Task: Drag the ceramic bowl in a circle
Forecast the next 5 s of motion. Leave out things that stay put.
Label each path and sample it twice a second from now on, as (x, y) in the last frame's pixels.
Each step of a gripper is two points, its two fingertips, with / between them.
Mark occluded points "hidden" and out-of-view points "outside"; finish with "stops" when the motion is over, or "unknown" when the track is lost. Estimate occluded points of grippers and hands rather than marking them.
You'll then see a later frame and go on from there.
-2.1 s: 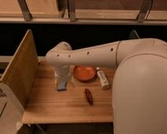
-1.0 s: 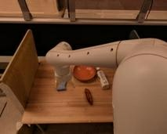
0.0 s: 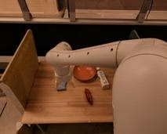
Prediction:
robot's right gripper: (58, 88)/(74, 86) (68, 83)/(84, 78) (70, 80)/(86, 75) (74, 81)/(89, 76) (79, 79)/(94, 74) (76, 76)/(87, 69) (77, 73)/(87, 65) (80, 74)/(89, 65) (81, 76)/(90, 68) (79, 77)/(89, 68) (76, 79)/(85, 71)

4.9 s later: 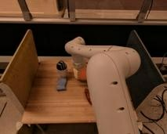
robot's right gripper: (77, 79)/(86, 71) (75, 80)/(84, 73) (72, 79)/(78, 71) (72, 79)/(77, 71) (75, 80)/(82, 72) (76, 80)/(81, 76) (77, 77)/(77, 77) (74, 76)/(74, 75) (75, 80)/(75, 80) (82, 78)/(82, 77) (82, 74)/(82, 74)

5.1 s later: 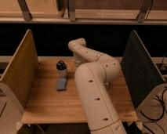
white paper cup with black utensils: (62, 69) (62, 69) (61, 69) (61, 69) (61, 69) (60, 69) (59, 70) stops
robot's right gripper: (80, 74)/(81, 74) (73, 76)/(73, 76) (72, 80)/(73, 80) (77, 82)/(78, 81) (81, 78)/(82, 77) (75, 77)/(75, 77) (70, 79)/(70, 78) (72, 83)/(73, 83) (81, 83)/(82, 82) (79, 77)/(79, 77) (73, 79)/(78, 74)

